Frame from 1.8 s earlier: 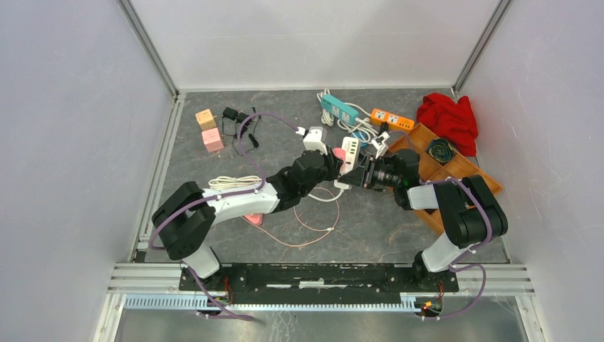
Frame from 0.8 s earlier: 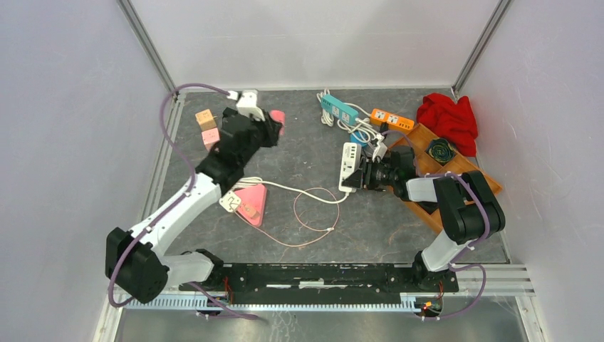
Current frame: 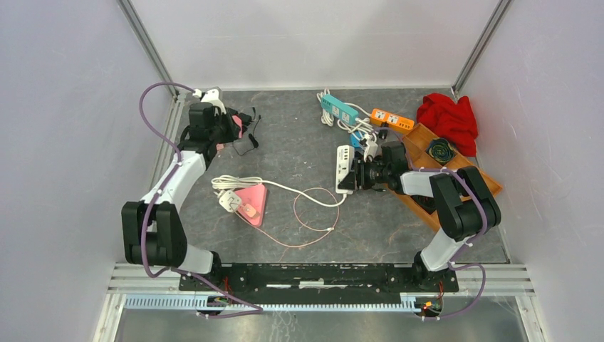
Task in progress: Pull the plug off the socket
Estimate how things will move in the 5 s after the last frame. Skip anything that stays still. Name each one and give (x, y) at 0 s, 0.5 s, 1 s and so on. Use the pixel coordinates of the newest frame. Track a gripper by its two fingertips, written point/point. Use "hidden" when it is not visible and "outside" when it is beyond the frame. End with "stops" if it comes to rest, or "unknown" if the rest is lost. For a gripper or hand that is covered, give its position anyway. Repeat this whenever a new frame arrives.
white power strip: (345, 169) (345, 171) (345, 172) (345, 172) (345, 172) (344, 171) (342, 171) (341, 173) (333, 171) (330, 167) (330, 163)
robot's left gripper: (235, 129)/(239, 128) (235, 127)/(239, 126) (234, 127)/(238, 126) (233, 121)/(236, 120) (223, 120)/(236, 117) (217, 97)/(236, 92) (243, 128)/(266, 130) (225, 147)/(251, 150) (220, 147)/(247, 150) (240, 150)/(263, 154) (296, 169)/(314, 169)
robot's right gripper: (339, 186)/(345, 184) (337, 186)/(348, 183) (338, 184)/(350, 179) (338, 184)/(351, 178) (338, 184)/(351, 178) (338, 184)/(350, 177) (337, 182)/(349, 176) (337, 184)/(348, 181) (339, 182)/(342, 182) (337, 178)/(340, 178) (337, 171)/(340, 170)

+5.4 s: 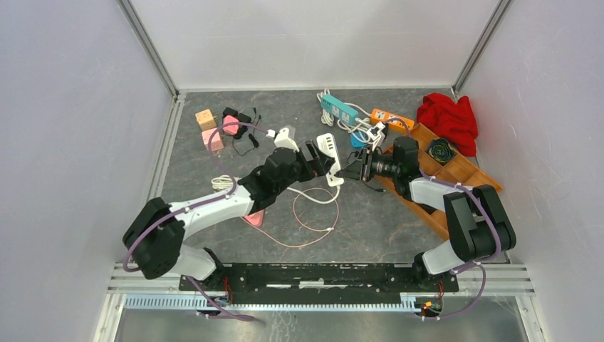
white power strip: (330, 160) (330, 163) (330, 163) (322, 153) (292, 122) (256, 54) (259, 54) (274, 99) (272, 118) (266, 124) (264, 126)
robot's left gripper: (312, 165)/(333, 159) (321, 161)/(343, 152) (324, 162)/(336, 157) (319, 151)/(332, 148) (292, 127)/(305, 126) (231, 16)/(249, 17) (253, 43)/(268, 46) (277, 98)/(287, 99) (269, 117)/(279, 114) (255, 118)/(272, 114) (219, 93)/(245, 89)
robot's right gripper: (337, 173)/(340, 172) (336, 176)/(339, 174) (336, 178)/(339, 176) (331, 184)/(337, 175) (333, 187)/(335, 174) stops

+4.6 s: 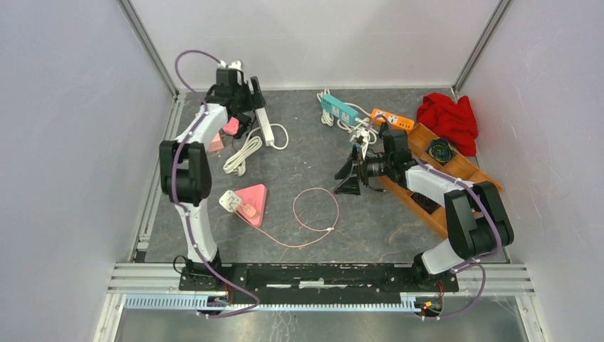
robot's left gripper: (247, 107)/(266, 103) (216, 111)/(242, 106) (226, 157)/(245, 151) (225, 181)/(242, 170) (236, 196)/(255, 183) (236, 207)/(255, 191) (246, 224)/(269, 209) (243, 216)/(262, 199) (244, 216)/(260, 203) (246, 215)/(259, 204) (249, 212)/(254, 207)
robot's right gripper: (333, 191)/(335, 177) (336, 189)/(337, 172) (340, 184)/(343, 161) (340, 185)/(342, 162) (339, 187)/(342, 166) stops

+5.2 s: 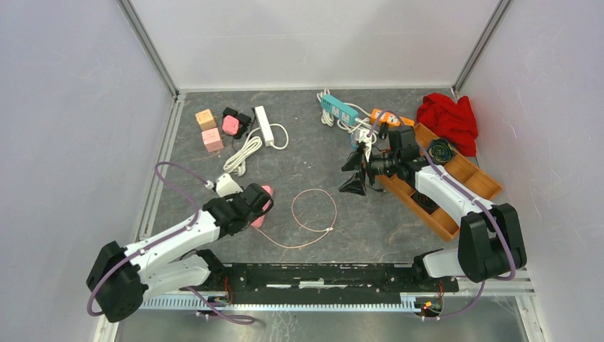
pink triangular socket: (257, 202) (281, 192) (307, 189) (318, 200) (316, 204) (318, 200) (321, 196) (323, 194) (323, 194) (323, 195) (326, 191)
white cube adapter plug: hidden (265, 180) (295, 173) (312, 179) (313, 181) (316, 178) (318, 174) (321, 170) (322, 170) (324, 170) (329, 168)
peach charger plug with thin cable: hidden hidden hidden (300, 202) (300, 201) (302, 199) (304, 196) (306, 193) (306, 193) (303, 191) (295, 180)
robot's left gripper: (249, 212)/(255, 207) (270, 205)/(276, 203) (294, 196)/(300, 197) (301, 202)/(306, 207) (300, 201)/(304, 207) (300, 198)/(305, 204) (306, 194)/(310, 200) (308, 190)/(313, 196) (307, 189)/(312, 195) (305, 190)/(310, 196) (305, 183)/(310, 189)
robot's right gripper: (339, 189)/(342, 169) (338, 188)/(340, 169) (335, 185)/(338, 168) (332, 188)/(334, 176) (327, 194)/(329, 184) (326, 192)/(330, 182) (324, 193)/(327, 186) (324, 190)/(325, 189) (324, 189)/(325, 188) (325, 191)/(327, 190) (333, 185)/(336, 185)

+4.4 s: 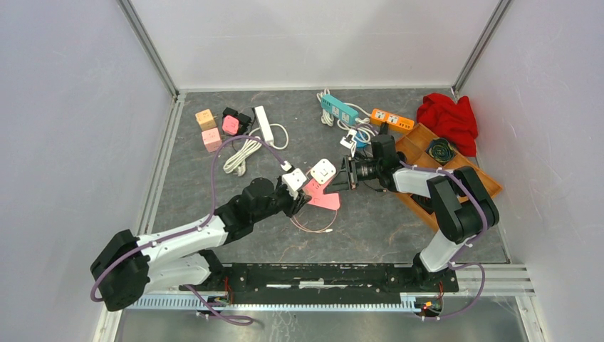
pink triangular socket: (322, 196) (326, 192) (329, 188) (333, 184) stops
white cube adapter plug: (323, 171) (328, 168) (333, 165) (338, 163) stops
peach charger plug with thin cable: (305, 194) (297, 182) (289, 171) (281, 160) hidden hidden hidden hidden (204, 169) (207, 169) (211, 169)
robot's left gripper: (306, 189)/(311, 196) (304, 189)/(309, 195) (303, 179)/(309, 185) (281, 161)/(289, 165) (226, 127)/(235, 127) (185, 115)/(194, 112) (177, 124)/(187, 120) (198, 156)/(205, 153) (196, 164)/(203, 160) (195, 171)/(206, 166) (188, 165)/(204, 156)
robot's right gripper: (325, 190)/(327, 190) (327, 190)/(329, 189) (335, 185)/(338, 184) (338, 181)/(340, 179) stops

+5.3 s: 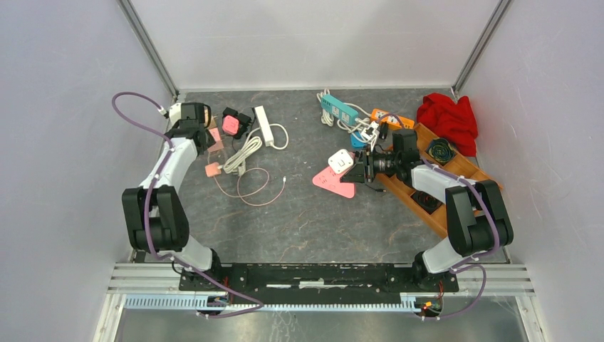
pink triangular socket: (335, 183) (335, 183) (335, 184) (335, 184) (331, 188) (329, 190) (329, 191) (329, 192) (330, 192) stops
white cube adapter plug: (341, 162) (341, 162) (341, 162) (340, 163) (337, 167) (335, 170) (335, 171) (336, 172) stops
robot's left gripper: (185, 156)/(203, 145) (206, 146)/(230, 137) (251, 156)/(266, 153) (285, 165)/(298, 170) (296, 162)/(309, 170) (311, 167)/(323, 175) (324, 170)/(333, 175) (327, 171)/(333, 174) (330, 174)/(335, 177) (335, 174)/(341, 178) (337, 176)/(340, 178)
robot's right gripper: (341, 179)/(343, 176) (341, 179)/(343, 176) (341, 180)/(343, 177) (340, 180)/(341, 177) (337, 184)/(338, 181) (335, 187)/(336, 184) (335, 188)/(335, 186) (335, 190)/(335, 187) stops

